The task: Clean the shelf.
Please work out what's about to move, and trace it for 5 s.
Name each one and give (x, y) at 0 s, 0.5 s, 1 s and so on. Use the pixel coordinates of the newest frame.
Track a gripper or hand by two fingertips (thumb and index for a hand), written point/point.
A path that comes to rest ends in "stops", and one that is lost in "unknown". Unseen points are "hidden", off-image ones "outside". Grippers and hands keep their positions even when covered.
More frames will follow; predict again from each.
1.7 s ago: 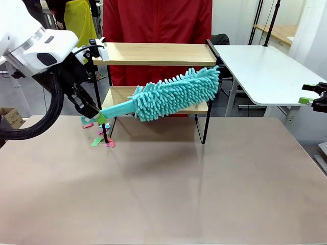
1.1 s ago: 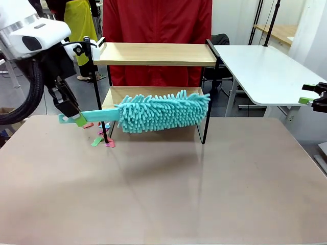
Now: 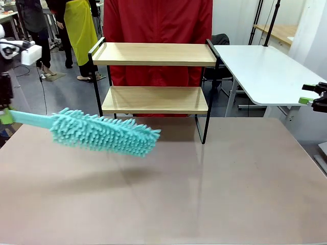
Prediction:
turquoise microfiber duster: (87, 130) (66, 132) (46, 135) (46, 135) (46, 133) (76, 129) (109, 132) (127, 133) (133, 130) (135, 130) (136, 130)
robot's left gripper: (7, 122)/(9, 120) outside outside outside outside (2, 117)/(5, 114) (41, 132)/(43, 129) (69, 138)/(70, 135) (73, 140)/(75, 137) stops
robot's right gripper: (303, 88)/(300, 99) (303, 88)/(300, 99) (303, 88)/(300, 99) (303, 88)/(300, 99) (302, 84)/(300, 96) (282, 61)/(284, 72) (265, 63)/(273, 68) (244, 81)/(252, 81) (239, 85)/(247, 83) (238, 88)/(246, 87) (215, 91)/(227, 100)

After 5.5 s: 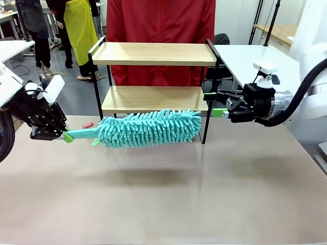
robot's left gripper: (73, 140)/(74, 137) (73, 140)/(74, 137) (72, 140)/(74, 137) (72, 140)/(74, 137) (72, 140)/(74, 137) (71, 140)/(72, 137) (71, 140)/(72, 137) (71, 140)/(72, 137) (69, 143)/(73, 134) (64, 145)/(72, 129) (37, 127)/(52, 105)
robot's right gripper: (203, 98)/(212, 111) (200, 101)/(208, 115) (185, 102)/(190, 116) (178, 113)/(181, 127) (173, 119)/(175, 133) (166, 119)/(169, 133) (162, 124)/(163, 129) (162, 126)/(163, 130) stops

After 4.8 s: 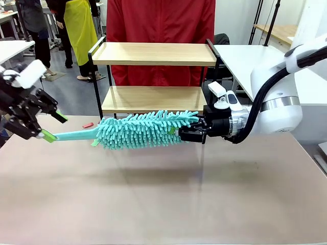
turquoise microfiber duster: (134, 131) (134, 131) (134, 131) (126, 102) (174, 53) (238, 0) (276, 0) (305, 6) (299, 35) (293, 65) (291, 71)
robot's left gripper: (53, 138)/(65, 119) (11, 116)/(28, 93) outside/(14, 94) stops
robot's right gripper: (162, 129)/(163, 131) (162, 129)/(163, 131) (162, 129)/(163, 131) (164, 107)/(165, 110) (191, 48)/(193, 51) outside outside outside outside/(326, 38) (308, 73)/(305, 72) (306, 76)/(303, 75)

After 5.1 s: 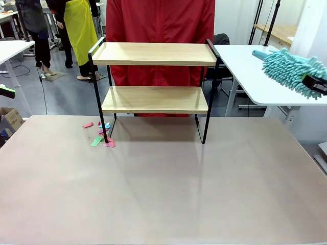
turquoise microfiber duster: (291, 71) (291, 71) (291, 71) (290, 71) (290, 70) (289, 69) (290, 67) (291, 67) (291, 68) (279, 72) (234, 95)
human hand: outside outside (266, 77)/(249, 92) (269, 57)/(257, 69) (268, 53)/(257, 65) (267, 52)/(256, 65) (268, 50)/(257, 64) (269, 50)/(258, 64) (269, 51)/(258, 65) (258, 58)/(249, 69) (224, 83)/(219, 87)
robot's right gripper: (306, 76)/(303, 75) (306, 76)/(303, 75) (306, 76)/(303, 75) (306, 76)/(302, 75) (312, 79)/(299, 74) (316, 78)/(298, 73) outside/(315, 42) outside outside outside outside

